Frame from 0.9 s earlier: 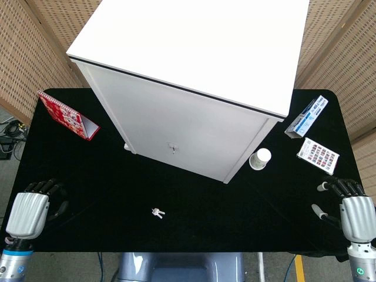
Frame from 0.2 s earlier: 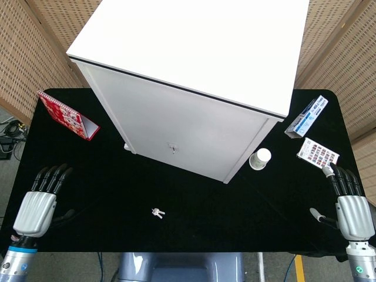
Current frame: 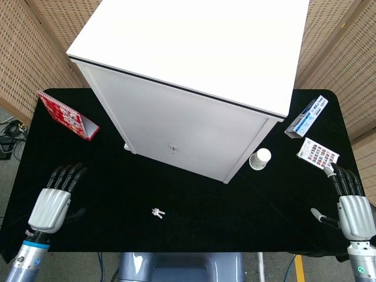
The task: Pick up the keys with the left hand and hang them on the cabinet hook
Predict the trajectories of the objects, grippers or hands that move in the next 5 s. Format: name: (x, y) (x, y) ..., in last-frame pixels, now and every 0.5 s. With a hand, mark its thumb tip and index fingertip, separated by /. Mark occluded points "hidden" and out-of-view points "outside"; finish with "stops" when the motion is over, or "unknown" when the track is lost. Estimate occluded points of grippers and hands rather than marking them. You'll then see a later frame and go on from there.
left robot hand: (83, 210)/(86, 169) (135, 203)/(135, 201) (152, 209)/(154, 206) (151, 209)/(153, 206) (151, 210)/(153, 207) (152, 211)/(154, 208) (152, 211)/(153, 208) (152, 211)/(154, 208) (152, 209)/(154, 207) (153, 202)/(156, 199) (149, 171)/(163, 177)
right robot hand: (312, 209)/(325, 167) (315, 209)/(330, 167) (317, 208)/(335, 166) (317, 208)/(334, 166) (318, 207)/(335, 166) (318, 207)/(336, 166) stops

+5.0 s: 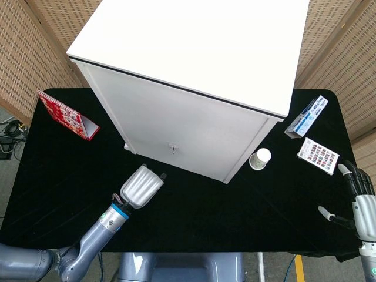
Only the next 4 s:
left robot hand: (149, 171)/(163, 177) (157, 157)/(169, 168) (163, 159)/(172, 169) (167, 157)/(175, 167) (168, 152)/(176, 160) (176, 153)/(183, 161) (179, 152)/(185, 160) (181, 152)/(187, 159) (176, 152)/(179, 156)

